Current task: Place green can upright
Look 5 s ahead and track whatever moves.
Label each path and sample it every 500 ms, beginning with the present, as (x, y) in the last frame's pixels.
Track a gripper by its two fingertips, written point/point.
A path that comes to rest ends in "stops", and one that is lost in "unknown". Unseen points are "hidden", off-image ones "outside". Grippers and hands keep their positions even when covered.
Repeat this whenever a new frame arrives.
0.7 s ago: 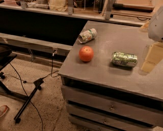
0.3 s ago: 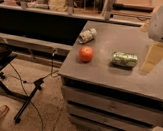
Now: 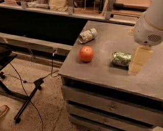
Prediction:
green can: (124, 60) (124, 60) (125, 60) (125, 60) (124, 60) (124, 60) (124, 61) (126, 58) (132, 52) (138, 46) (140, 45)
robot gripper: (132, 73)/(128, 34) (121, 73)/(121, 37) (117, 73)/(118, 41) (117, 72)/(118, 44) (116, 71)/(118, 48) (115, 70)/(118, 52) (115, 68)/(117, 55) (116, 65)/(119, 52) (122, 59)/(124, 44) (128, 52)/(129, 37) (130, 49)/(130, 35)

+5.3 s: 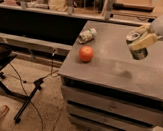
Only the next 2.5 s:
green can: (137, 46) (134, 44) (127, 46) (120, 49) (116, 53) (114, 55)
robot gripper: (129, 48)/(129, 35) (126, 45)/(126, 32) (120, 46)/(122, 34) (113, 48)/(117, 37) (110, 51)/(115, 41) (109, 54)/(114, 42)

